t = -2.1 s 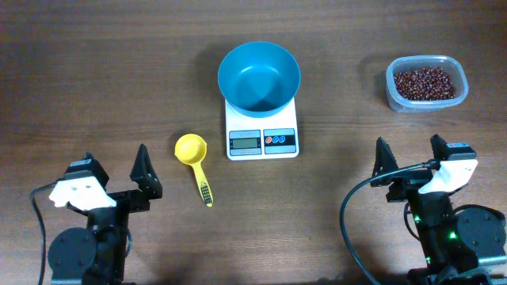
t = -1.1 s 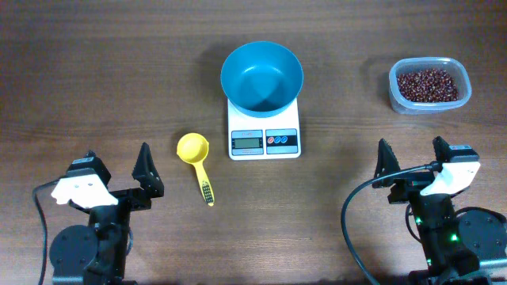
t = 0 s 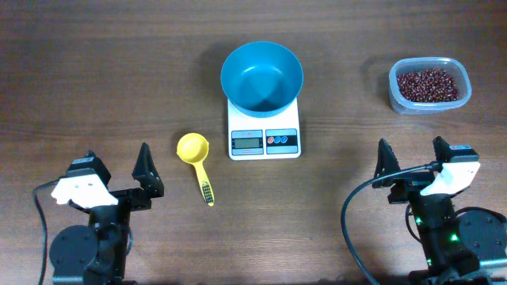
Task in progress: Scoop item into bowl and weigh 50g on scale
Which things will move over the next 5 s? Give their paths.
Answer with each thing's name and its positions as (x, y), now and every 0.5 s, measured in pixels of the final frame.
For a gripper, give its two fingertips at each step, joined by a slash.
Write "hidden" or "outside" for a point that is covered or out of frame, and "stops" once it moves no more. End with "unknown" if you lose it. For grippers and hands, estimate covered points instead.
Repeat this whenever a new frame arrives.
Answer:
yellow measuring scoop: (196, 165) (196, 165) (196, 165) (196, 165) (196, 165) (196, 165) (196, 165) (196, 165) (194, 170) (192, 177) (190, 184)
robot's left gripper: (93, 154)/(144, 145) (93, 154)/(144, 145) (93, 154)/(144, 145) (112, 154)/(161, 152) (103, 146)/(156, 135) (135, 151)/(182, 136) (163, 161)/(197, 150) (176, 157)/(188, 153) (147, 149)/(147, 149) (137, 197)/(137, 196) (158, 213)/(158, 212)
robot's right gripper: (383, 141)/(435, 139) (383, 141)/(435, 139) (383, 141)/(435, 139) (383, 141)/(435, 139) (383, 141)/(435, 138) (383, 141)/(435, 138) (383, 141)/(435, 138) (383, 141)/(435, 138) (383, 141)/(435, 138) (383, 141)/(435, 138) (345, 164)/(354, 163)

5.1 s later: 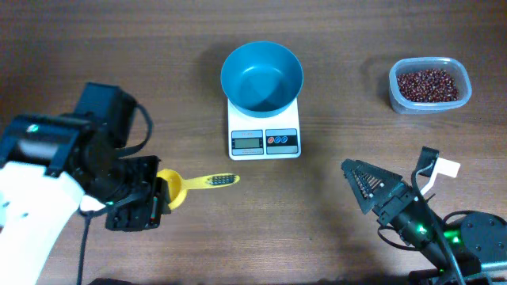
yellow measuring scoop: (190, 185) (221, 177) (233, 163) (242, 154) (250, 156) (255, 159) stops
robot's left gripper: (169, 212)/(169, 211) (197, 191)/(197, 191) (216, 161)/(216, 161) (214, 169)/(214, 168) (228, 172)/(228, 172) (233, 171)/(233, 171) (232, 174)/(232, 174) stops
robot's right gripper: (346, 162)/(355, 162) (333, 176)/(337, 169) (285, 155)/(292, 160) (261, 157)/(271, 159) (261, 160)/(267, 163) (262, 162)/(266, 164) (262, 162)/(265, 164) stops

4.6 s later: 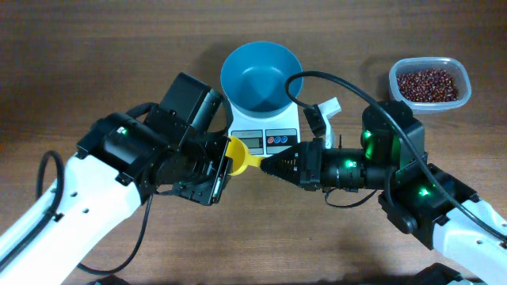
yellow measuring scoop: (254, 160) (254, 161) (253, 163) (254, 163) (257, 151) (305, 150) (419, 147) (505, 116) (490, 85) (489, 85) (493, 85)
robot's left gripper: (229, 174)/(229, 174) (229, 175)/(229, 175) (228, 177)/(228, 176) (228, 177)/(228, 176) (226, 180)/(229, 174) (190, 171)/(227, 128) (227, 146)/(242, 139) (276, 156)/(276, 156) (277, 137)/(277, 137) (274, 132)/(274, 132) (259, 150)/(259, 150)
robot's right gripper: (263, 165)/(263, 165) (262, 167)/(263, 167) (261, 167)/(264, 168) (262, 167)/(263, 168) (263, 165)/(263, 166) (316, 153)/(317, 153) (465, 175)/(465, 175) outside (503, 113)/(503, 113) (501, 111)/(501, 111) (505, 110)/(505, 111)

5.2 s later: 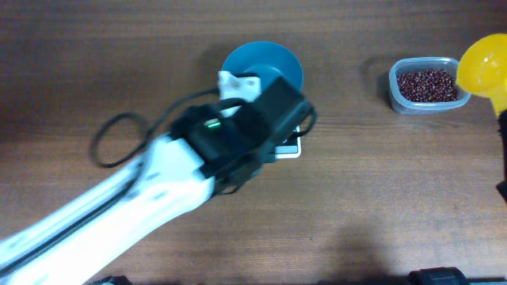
yellow measuring scoop: (496, 85) (421, 105) (423, 85) (431, 84) (446, 74) (451, 69) stops
robot's left gripper: (239, 131)/(239, 131) (35, 125)/(63, 103) (122, 72)/(178, 70) (155, 86)/(202, 91) (179, 100)/(216, 108) (130, 87)/(170, 126) (144, 95)/(171, 147) (143, 94)/(170, 147) (149, 101)/(166, 157) (154, 107)/(169, 161) (154, 100)/(169, 155)
robot's right gripper: (503, 111)/(503, 111) (419, 110)/(419, 110) (432, 75)/(432, 75) (426, 91)/(426, 91) (450, 79)/(451, 79) (452, 76)/(452, 76) stops

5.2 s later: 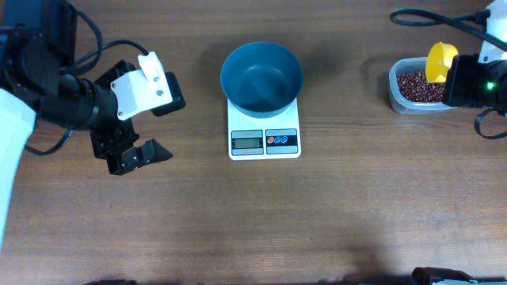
yellow measuring scoop: (452, 67) (448, 69) (445, 70) hidden hidden hidden hidden hidden hidden (434, 90) (436, 93)
robot's right gripper: (452, 75)/(452, 75) (459, 81)/(460, 81) (442, 80)/(443, 80) (456, 79)/(456, 79) (452, 88)/(452, 88) (459, 86)/(459, 86) (437, 92)/(438, 92) (438, 94)/(439, 94) (430, 97)/(430, 97) (434, 101)/(435, 101) (435, 105)/(435, 105)

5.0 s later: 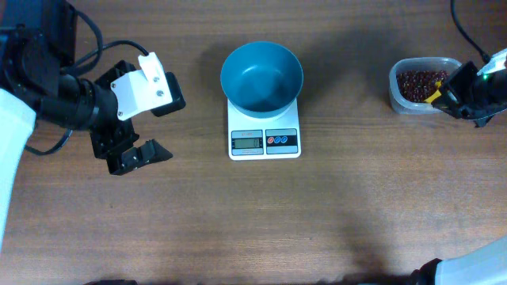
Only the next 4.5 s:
yellow measuring scoop: (436, 93) (434, 94) (432, 95) (434, 96) (441, 96) (444, 95) (444, 92) (448, 88) (439, 81) (404, 73)
scoopful of red beans: (426, 85) (426, 86) (425, 86) (426, 87) (431, 88) (434, 86) (433, 83) (438, 77) (429, 69) (392, 62)
robot's right gripper: (435, 105)/(435, 105) (434, 100)/(434, 100) (427, 95)/(427, 95) (434, 105)/(434, 105) (448, 105)/(448, 105) (445, 102)/(445, 102) (449, 108)/(449, 108) (455, 101)/(455, 101) (459, 96)/(459, 96) (409, 90)/(409, 90)

